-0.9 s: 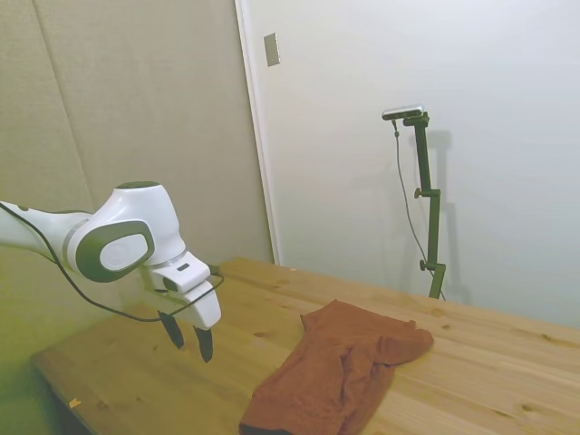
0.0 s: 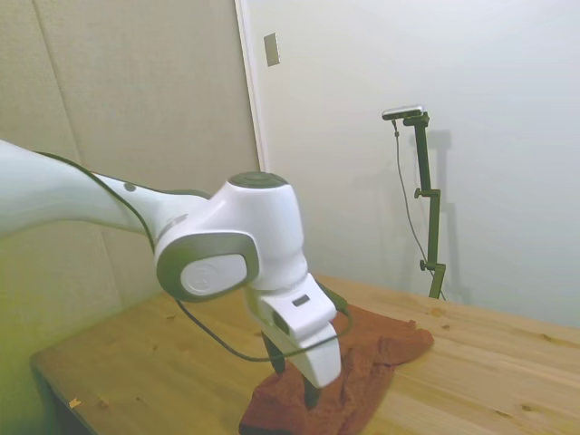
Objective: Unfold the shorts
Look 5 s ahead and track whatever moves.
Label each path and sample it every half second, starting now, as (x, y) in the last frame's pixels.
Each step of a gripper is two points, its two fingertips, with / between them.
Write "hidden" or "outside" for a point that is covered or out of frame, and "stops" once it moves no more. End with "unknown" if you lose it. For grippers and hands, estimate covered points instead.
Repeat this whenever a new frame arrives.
rust-brown shorts: (330, 376) (330, 376) (330, 376) (330, 376) (329, 375) (328, 375) (326, 374) (325, 374) (317, 372) (301, 369) (295, 369)
gripper: (318, 414)/(289, 378) outside/(325, 416) outside/(306, 396) outside/(311, 392) (336, 431)/(304, 388) (330, 422)/(304, 388) (319, 411)/(308, 396) (308, 385)/(307, 384) (270, 346)/(270, 346) (223, 332)/(223, 332) (206, 350)/(201, 348)

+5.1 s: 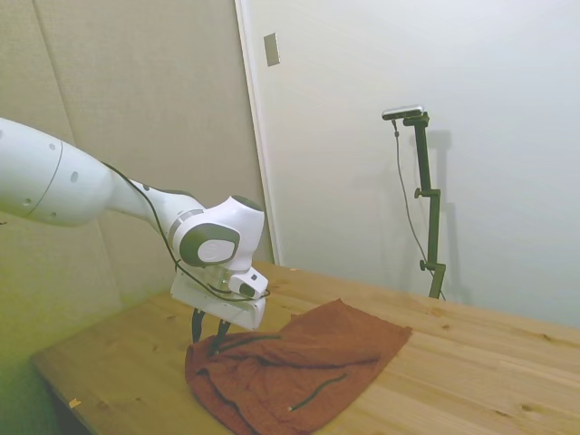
rust-brown shorts: (294, 369) (294, 369) (294, 369) (294, 369) (294, 369) (294, 368) (294, 367) (294, 364) (293, 358) stops
gripper: (209, 350)/(200, 345) (302, 326)/(280, 313) (363, 352)/(341, 326) (365, 362)/(349, 335) (364, 360)/(350, 338) (363, 358)/(355, 345) (343, 327)/(342, 325) (315, 288)/(315, 288) (293, 275)/(293, 275) (278, 276)/(278, 276) (265, 275)/(262, 271)

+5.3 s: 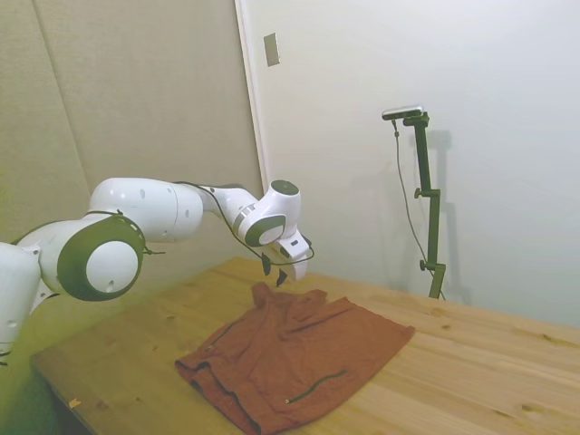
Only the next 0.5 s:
gripper: (277, 282)/(270, 275) (301, 298)/(282, 288)

